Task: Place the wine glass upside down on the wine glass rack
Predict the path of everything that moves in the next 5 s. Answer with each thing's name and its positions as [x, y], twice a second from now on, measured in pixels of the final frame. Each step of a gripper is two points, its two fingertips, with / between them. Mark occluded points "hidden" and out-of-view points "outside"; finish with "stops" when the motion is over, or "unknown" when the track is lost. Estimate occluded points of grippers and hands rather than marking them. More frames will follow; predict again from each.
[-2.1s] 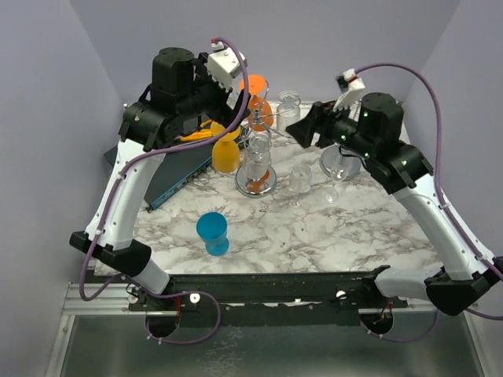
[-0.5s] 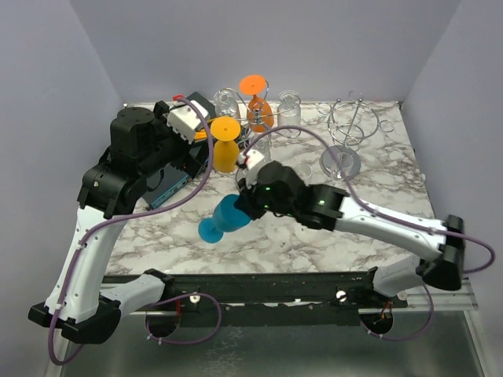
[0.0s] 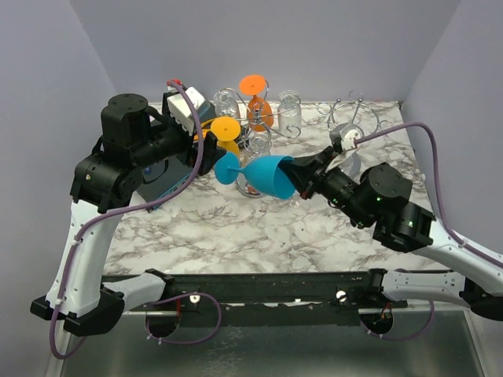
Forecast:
blue wine glass: [261, 174] [261, 165] [258, 158] [245, 170] [237, 175] [243, 171] [266, 170] [287, 168] [301, 167] [307, 149] [303, 146]
robot's left gripper: [201, 124]/[226, 150] [213, 129]/[235, 153] [230, 132]/[231, 134] [218, 133]/[219, 135] [225, 136]/[226, 138] [224, 138]/[224, 140] [225, 121]/[231, 150] [221, 73]/[241, 113] [239, 96]/[255, 120] [246, 102]/[257, 118] [246, 103]/[256, 121]
robot's right gripper: [280, 160]/[280, 160] [285, 147]/[285, 147] [276, 151]/[286, 142] [291, 202]/[315, 179] [241, 195]/[263, 168] [226, 199]/[244, 171] [236, 198]/[252, 176] [275, 195]/[295, 180] [285, 185]/[307, 176] [291, 166]/[313, 159] [287, 164]/[308, 157]

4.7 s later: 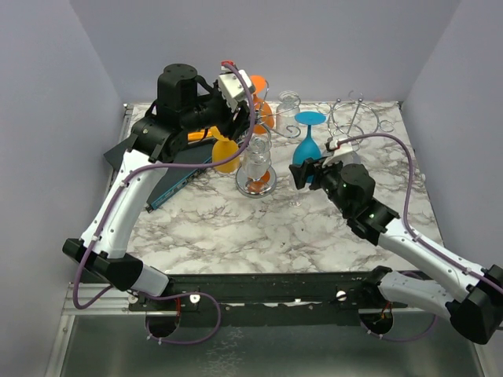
blue wine glass: [307, 148] [300, 145] [299, 141] [298, 138] [292, 138] [288, 142] [291, 148] [295, 150] [293, 150] stops
robot's right gripper: [292, 164]/[313, 158] [285, 162]/[304, 154] [282, 158]/[302, 150] [283, 156]/[302, 147] [279, 157]/[298, 147] [276, 162]/[292, 150] [279, 169]/[294, 155] [282, 169]/[300, 157] [284, 168]/[307, 155] [286, 168]/[309, 156] [291, 161]/[314, 147]

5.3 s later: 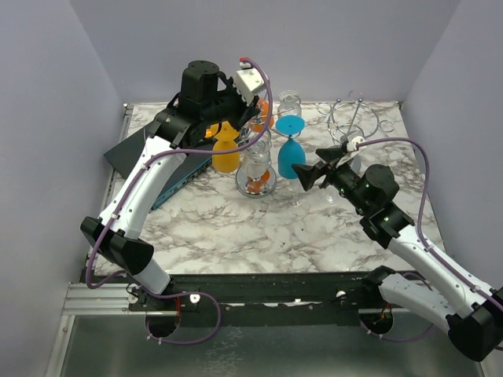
clear ribbed wine glass: [299, 183] [299, 183] [300, 183] [301, 186] [306, 192] [304, 193] stops
robot's left gripper: [258, 107]/[260, 110] [258, 110]/[259, 112] [258, 111]/[259, 113] [258, 112]/[259, 113] [258, 112]/[259, 114] [253, 106]/[262, 119] [251, 99]/[266, 120] [248, 96]/[267, 120] [242, 96]/[263, 121] [228, 100]/[251, 126] [214, 105]/[239, 131]
robot's right gripper: [293, 163]/[316, 149] [302, 170]/[321, 167] [304, 173]/[318, 172] [313, 172]/[317, 172] [324, 178]/[325, 178] [321, 179]/[322, 179] [310, 178]/[315, 177] [309, 153]/[322, 150] [338, 105]/[358, 107] [356, 96]/[381, 99] [355, 101]/[363, 102]

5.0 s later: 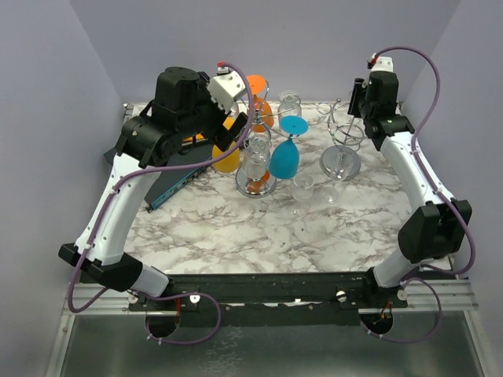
clear ribbed wine glass: [301, 192] [301, 192] [301, 192] [301, 192] [301, 192] [301, 192] [301, 193] [302, 198] [316, 189] [322, 155] [313, 131]
robot's left gripper: [214, 105]/[239, 131] [211, 112]/[234, 138] [210, 114]/[234, 141] [211, 117]/[234, 144] [210, 121]/[233, 147] [210, 124]/[233, 151] [211, 127]/[233, 154] [213, 131]/[235, 158] [222, 141]/[241, 167] [234, 133]/[253, 160] [257, 118]/[274, 145]
robot's right gripper: [354, 101]/[363, 102] [364, 101]/[367, 101] [360, 105]/[362, 104] [359, 102]/[383, 96] [332, 121]/[354, 118] [310, 175]/[326, 174] [305, 182]/[318, 182] [315, 190]/[316, 190] [333, 184]/[334, 184] [352, 152]/[352, 151] [338, 122]/[339, 121]

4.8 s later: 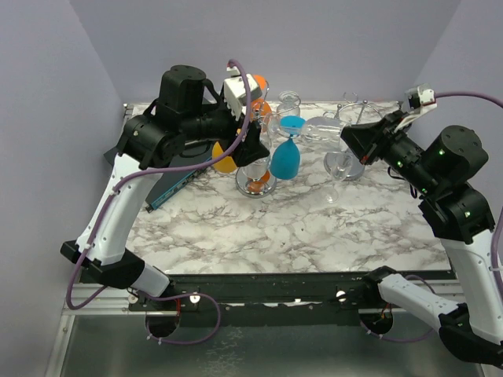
clear ribbed wine glass: [314, 131] [310, 131] [304, 136] [296, 144] [291, 158] [289, 161] [288, 166] [288, 167] [288, 168] [286, 170] [295, 178]
clear slender wine glass: [336, 175] [336, 175] [336, 175] [336, 175] [336, 175] [336, 175] [335, 175] [340, 176] [360, 179] [366, 184] [367, 185]
robot's left gripper: [252, 125]/[269, 152] [262, 120]/[271, 134] [263, 115]/[264, 117] [260, 105]/[261, 108] [259, 114]/[260, 117] [259, 119]/[260, 122] [258, 122]/[259, 125] [258, 123]/[259, 126] [258, 124]/[259, 127] [259, 126]/[259, 129] [282, 139]/[282, 142]
robot's right gripper: [340, 127]/[341, 127] [333, 124]/[334, 124] [325, 140]/[332, 134] [330, 153]/[346, 148] [336, 156]/[352, 157] [350, 157]/[363, 159] [349, 158]/[358, 160] [357, 165]/[358, 165] [378, 173]/[379, 174] [374, 163]/[395, 170] [354, 135]/[383, 134]

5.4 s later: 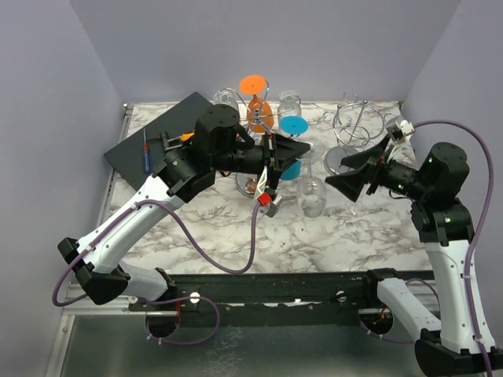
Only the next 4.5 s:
clear ribbed wine glass: [311, 187] [315, 184] [318, 182] [322, 177] [331, 159] [360, 123] [405, 111] [404, 141] [401, 146] [398, 137]
robot's left gripper: [309, 150]/[308, 152] [316, 153]/[315, 155] [320, 154]/[319, 156] [325, 154]/[324, 156] [334, 134]/[323, 156] [299, 94]/[299, 131] [215, 70]/[242, 107] [202, 88]/[231, 117] [201, 99]/[228, 128] [202, 100]/[229, 129]
robot's right gripper: [328, 177]/[342, 160] [321, 209]/[327, 184] [316, 203]/[322, 179] [313, 201]/[317, 178] [316, 182]/[325, 164] [342, 130]/[363, 123] [398, 120]/[421, 124] [386, 152]/[407, 156] [388, 153]/[409, 156] [386, 143]/[405, 144]

